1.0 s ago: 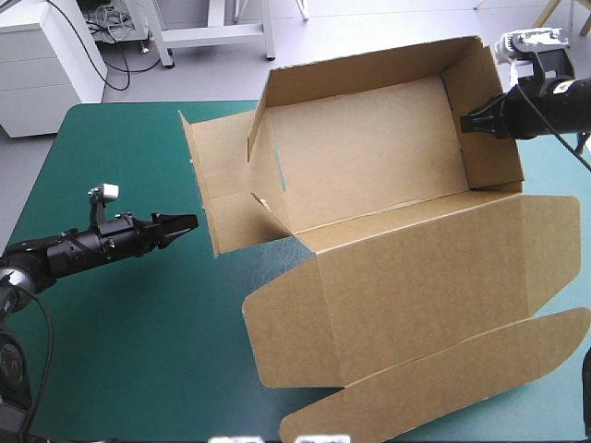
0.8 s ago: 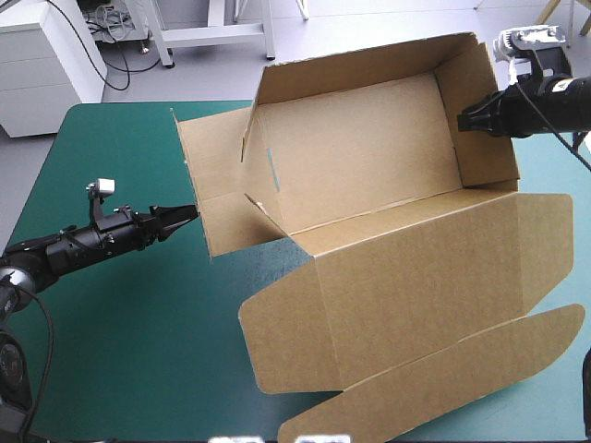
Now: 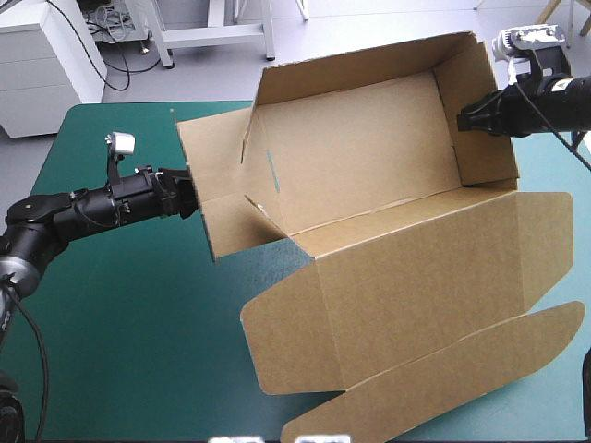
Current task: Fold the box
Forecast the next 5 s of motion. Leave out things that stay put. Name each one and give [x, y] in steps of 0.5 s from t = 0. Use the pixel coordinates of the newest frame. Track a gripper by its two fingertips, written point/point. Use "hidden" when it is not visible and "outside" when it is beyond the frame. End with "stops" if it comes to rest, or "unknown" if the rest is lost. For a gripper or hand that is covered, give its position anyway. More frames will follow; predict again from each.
brown cardboard box: [386, 232] [391, 223] [372, 204] [368, 181] [384, 174] [399, 174] [382, 213] [332, 279] [321, 292] [321, 291] [321, 285]
left gripper: [220, 182]/[217, 175] [239, 168]/[233, 152] [241, 162]/[232, 150] [265, 136]/[250, 132] [290, 129]/[277, 118] [311, 128]/[298, 109] [305, 141]/[281, 130] [285, 172]/[258, 167] [282, 186]/[256, 184] [267, 180]/[246, 173] [243, 166]/[227, 149]
right gripper: [457, 122]/[467, 124] [450, 115]/[461, 117] [414, 108]/[430, 109] [408, 95]/[425, 96] [418, 89]/[440, 91] [429, 88]/[454, 90] [417, 112]/[441, 114] [367, 162]/[390, 164] [347, 179]/[373, 183] [352, 170]/[373, 177] [365, 151]/[378, 162]

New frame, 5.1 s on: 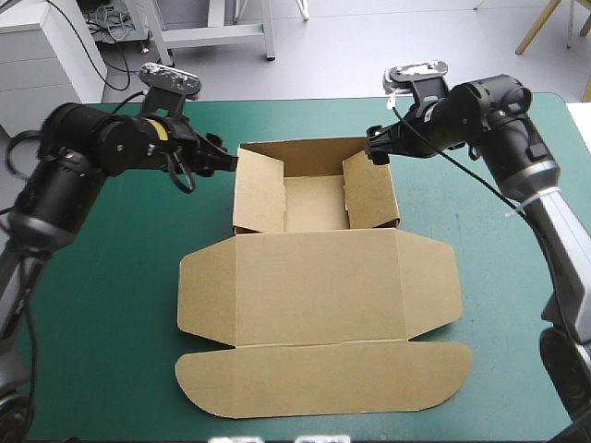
brown cardboard box: [320, 284] [320, 284] [320, 284] [320, 284] [329, 286] [378, 274] [464, 244] [509, 229] [511, 230] stops
left gripper: [237, 163]/[223, 143] [172, 244]/[156, 202] [160, 336]/[143, 291] [162, 362]/[145, 320] [163, 367]/[145, 326] [162, 368]/[143, 329] [159, 369]/[139, 330] [154, 372]/[134, 329] [146, 374]/[127, 325] [139, 377]/[120, 321] [140, 402]/[124, 343]
right gripper: [368, 147]/[380, 159] [377, 144]/[391, 158] [364, 156]/[379, 169] [351, 174]/[365, 186] [346, 176]/[365, 183] [402, 161]/[422, 165] [523, 138]/[534, 143] [561, 149]/[572, 150] [516, 196]/[532, 187] [471, 242]/[493, 223] [458, 334]/[482, 298]

